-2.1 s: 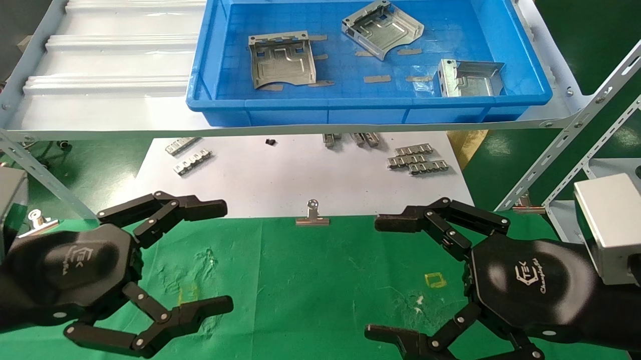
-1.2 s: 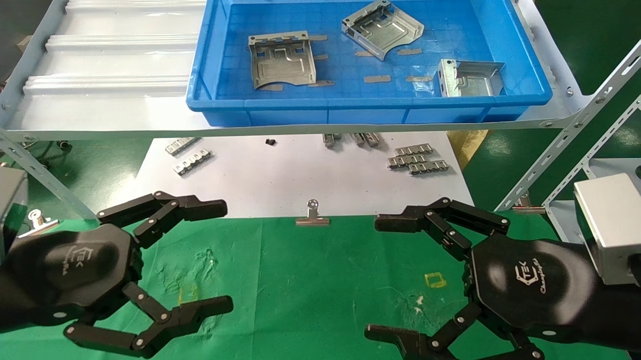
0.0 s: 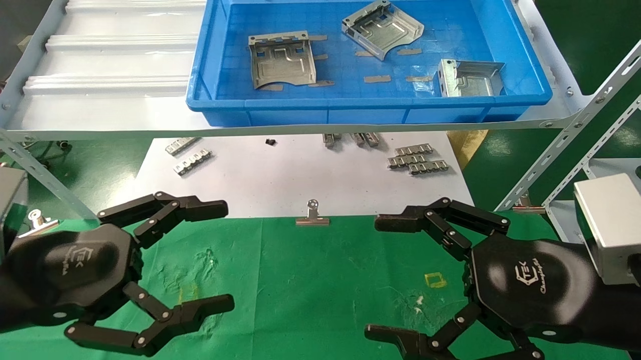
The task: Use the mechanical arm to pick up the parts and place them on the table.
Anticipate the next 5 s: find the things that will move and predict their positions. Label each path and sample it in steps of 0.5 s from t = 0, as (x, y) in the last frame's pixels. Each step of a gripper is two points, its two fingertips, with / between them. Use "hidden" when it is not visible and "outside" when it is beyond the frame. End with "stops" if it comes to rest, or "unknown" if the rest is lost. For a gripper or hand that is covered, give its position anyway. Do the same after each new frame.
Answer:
robot's left gripper: (221, 273)/(217, 195) (226, 264)/(222, 199) (234, 246)/(231, 211) (236, 232)/(235, 223) stops
robot's right gripper: (378, 344)/(380, 252) (378, 344)/(380, 252) (378, 344)/(380, 252) (378, 344)/(380, 252) (378, 344)/(380, 252) (377, 335)/(379, 244) (341, 157)/(362, 106) (325, 65)/(354, 36) (336, 59)/(365, 37) (344, 56)/(365, 43) (346, 59)/(354, 53)

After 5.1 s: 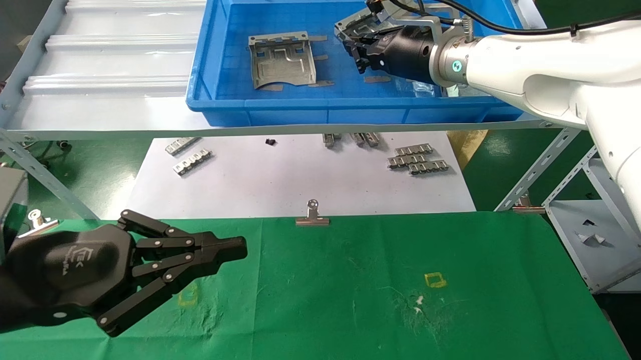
silver metal bracket: (376, 31) (352, 44) (329, 58) (334, 116) (350, 220) (390, 282) (426, 283) (435, 277) (437, 273) stops
robot's left gripper: (236, 229)/(235, 226) (236, 231)/(235, 224) (234, 243)/(232, 214) (228, 262)/(224, 201) (221, 272)/(217, 195) stops
robot's right gripper: (347, 58)/(353, 53) (359, 18)/(361, 16) (317, 50)/(319, 47) (337, 139)/(337, 136) (358, 266)/(357, 262) (409, 334)/(408, 331) (444, 336)/(443, 333) (446, 317)/(445, 315) (452, 312)/(452, 309) (439, 302)/(436, 289) (417, 301)/(414, 266)

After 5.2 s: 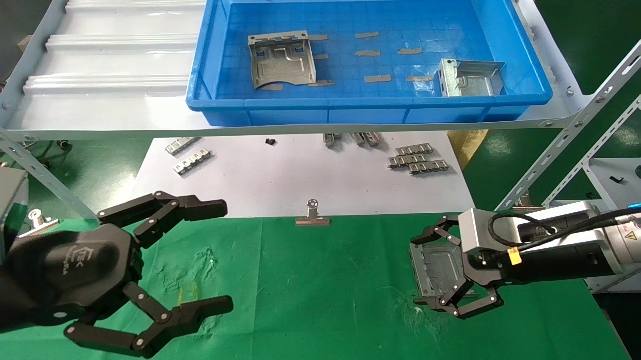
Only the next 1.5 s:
robot's right gripper: (417, 307)/(413, 264) (395, 317)/(393, 260) (376, 322)/(376, 257) (369, 329)/(371, 254)

